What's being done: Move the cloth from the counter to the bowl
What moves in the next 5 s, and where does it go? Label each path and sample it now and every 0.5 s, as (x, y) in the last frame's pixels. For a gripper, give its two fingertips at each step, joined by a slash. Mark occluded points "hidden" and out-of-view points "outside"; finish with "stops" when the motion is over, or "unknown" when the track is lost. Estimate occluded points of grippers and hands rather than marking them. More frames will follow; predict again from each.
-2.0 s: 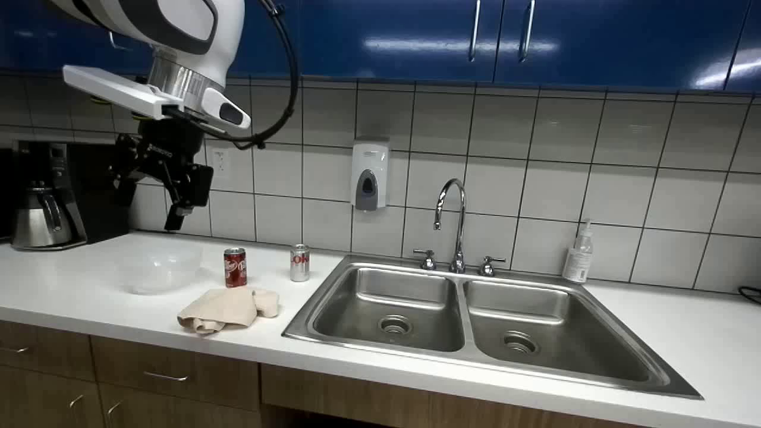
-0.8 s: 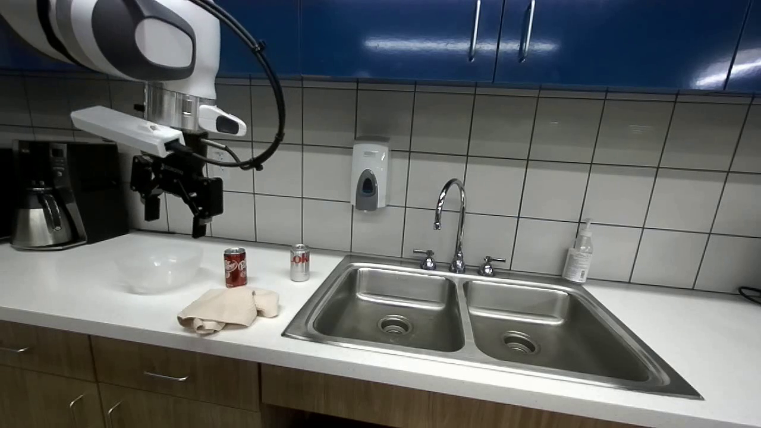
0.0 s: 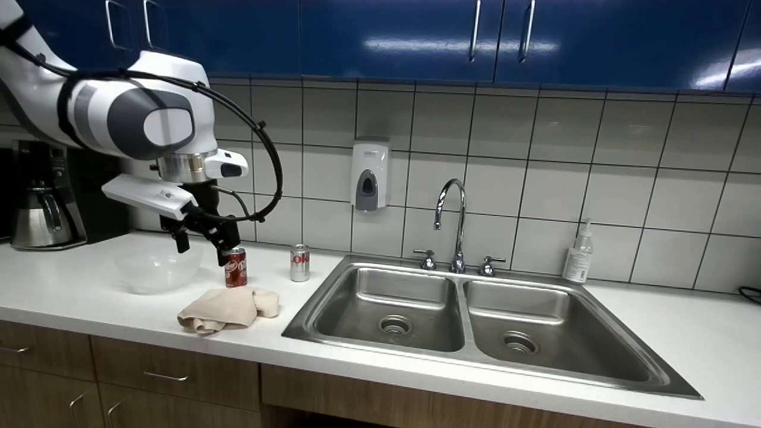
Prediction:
beige cloth: (227, 309) (227, 309) (227, 309) (227, 309) (228, 309) (229, 310) (230, 310) (232, 308) (236, 293) (241, 262) (231, 230)
gripper: (223, 263)/(184, 252) (230, 281)/(193, 272) (241, 288)/(208, 279) (248, 295)/(217, 287) (246, 300)/(215, 292) (245, 307)/(214, 299) (239, 309)/(222, 304) (231, 307)/(229, 307) (233, 293)/(231, 293) (233, 252)/(231, 251) (223, 220)/(221, 219)

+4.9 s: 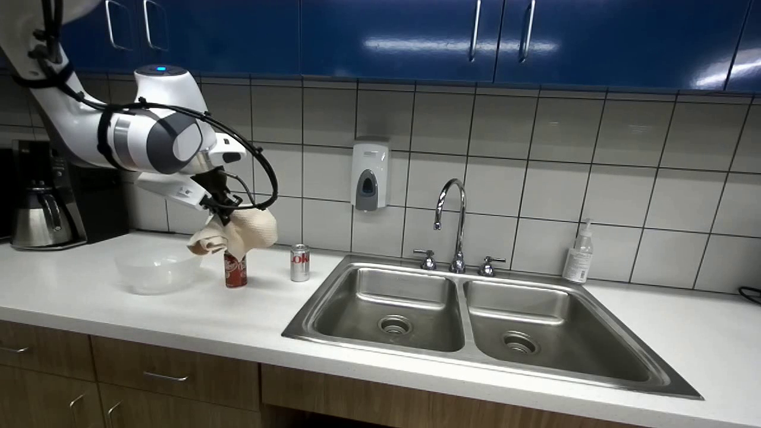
beige cloth: (234, 232) (208, 217) (177, 215) (161, 217) (159, 227) (160, 241) (160, 255) (161, 267) stops
gripper: (225, 223)/(223, 222) (198, 206)/(196, 206) (163, 203)/(161, 202) (150, 206)/(148, 206) (146, 216)/(143, 216) (152, 230)/(150, 230) (153, 244)/(151, 244) (172, 263)/(170, 263) (184, 266)/(165, 264) (191, 257)/(155, 253) (188, 251)/(152, 247)

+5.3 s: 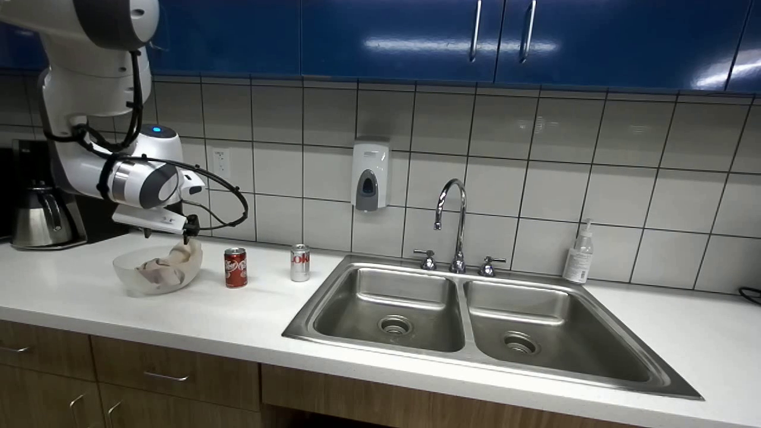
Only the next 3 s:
gripper: (185, 242)/(149, 237) (186, 229)/(150, 221) (185, 223)/(147, 212) (190, 222)/(150, 210) (201, 218)/(160, 204) stops

